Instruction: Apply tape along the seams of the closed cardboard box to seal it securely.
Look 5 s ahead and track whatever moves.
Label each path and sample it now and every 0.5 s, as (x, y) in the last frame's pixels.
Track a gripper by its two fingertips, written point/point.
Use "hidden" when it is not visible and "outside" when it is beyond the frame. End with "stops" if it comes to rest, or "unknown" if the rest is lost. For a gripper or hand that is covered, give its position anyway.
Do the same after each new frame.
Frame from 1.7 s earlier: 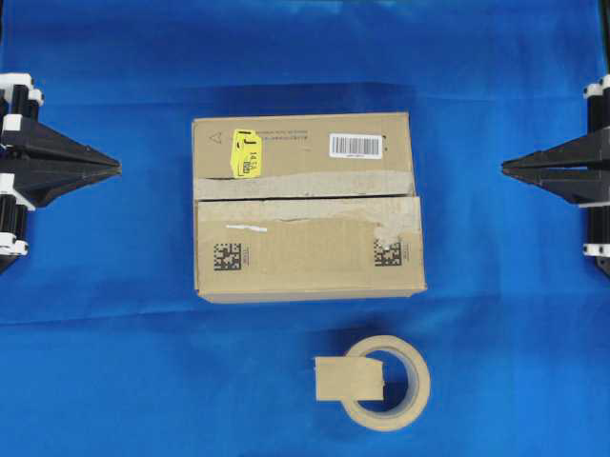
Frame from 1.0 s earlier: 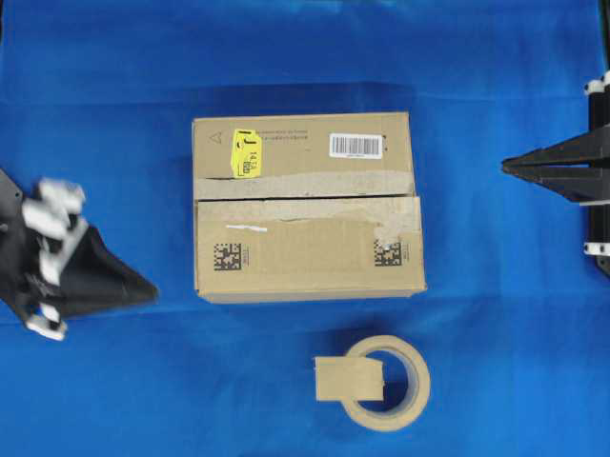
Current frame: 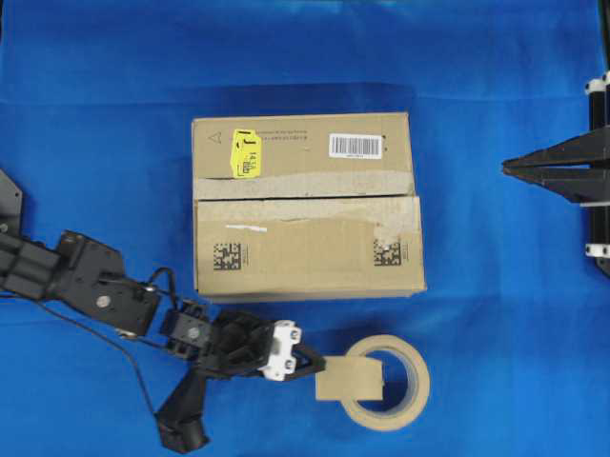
piece of brown tape: (349, 379) (351, 381) (351, 350) (346, 268) (330, 196) (322, 198) (318, 197) stops
left gripper: (325, 362)/(323, 368) (327, 368)/(325, 374) (329, 339)/(327, 344) (332, 257)/(330, 262) (321, 186)/(319, 192) (303, 192)/(301, 198) (295, 188)/(293, 195) (292, 188)/(291, 194) stops
right gripper: (502, 164)/(502, 170) (499, 167)/(499, 173) (496, 170)/(496, 176) (494, 172)/(494, 179) (486, 175)/(486, 182) (478, 177)/(478, 184) (455, 174)/(455, 193) (415, 175)/(415, 198) (369, 178)/(369, 199) (324, 181)/(323, 200) (305, 183)/(304, 200)

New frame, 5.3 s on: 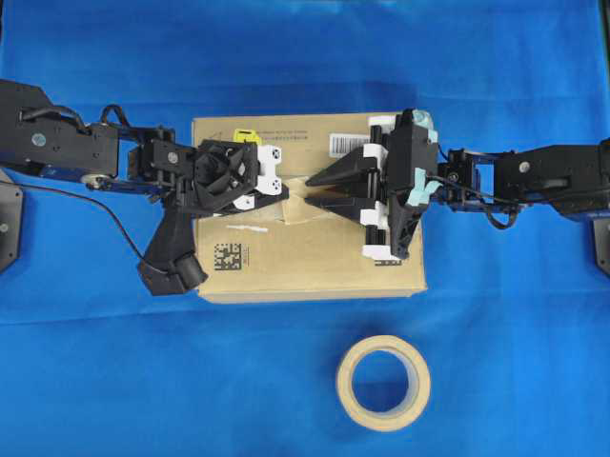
left gripper: (289, 189)/(288, 196) (310, 181)/(306, 187) (305, 180)/(302, 187) (301, 180)/(298, 187) (303, 175)/(296, 194) (307, 170)/(295, 201) (305, 177)/(298, 199) (303, 185)/(301, 196) (285, 185)/(285, 190) (295, 195)/(295, 200) (314, 200)/(314, 205)
right gripper: (305, 183)/(304, 200) (306, 183)/(304, 200) (306, 183)/(304, 200) (306, 184)/(305, 201) (315, 180)/(314, 196) (324, 176)/(323, 189) (314, 179)/(313, 189) (304, 181)/(304, 188) (314, 185)/(314, 189) (333, 175)/(333, 180) (324, 170)/(324, 175)

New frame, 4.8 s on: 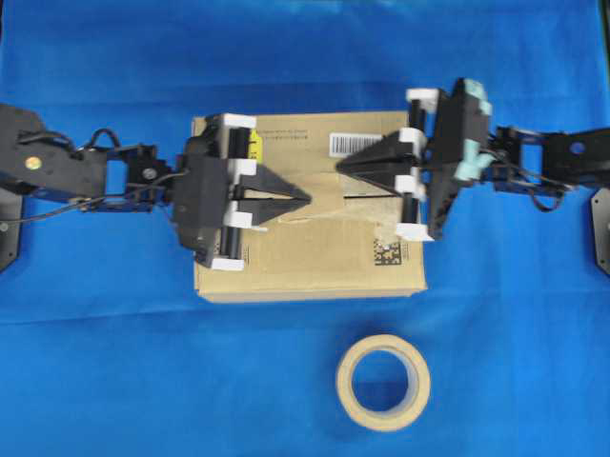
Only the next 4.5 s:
left gripper: (311, 197)/(311, 202) (322, 207)/(322, 213) (306, 211)/(306, 216) (297, 212)/(297, 217) (247, 209)/(247, 215) (183, 206)/(183, 211) (124, 204)/(124, 210) (97, 210)/(97, 216) stops
right gripper: (336, 165)/(336, 170) (297, 180)/(297, 186) (301, 200)/(301, 206) (330, 211)/(330, 216) (388, 208)/(388, 213) (453, 202)/(453, 208) (508, 197)/(508, 204) stops

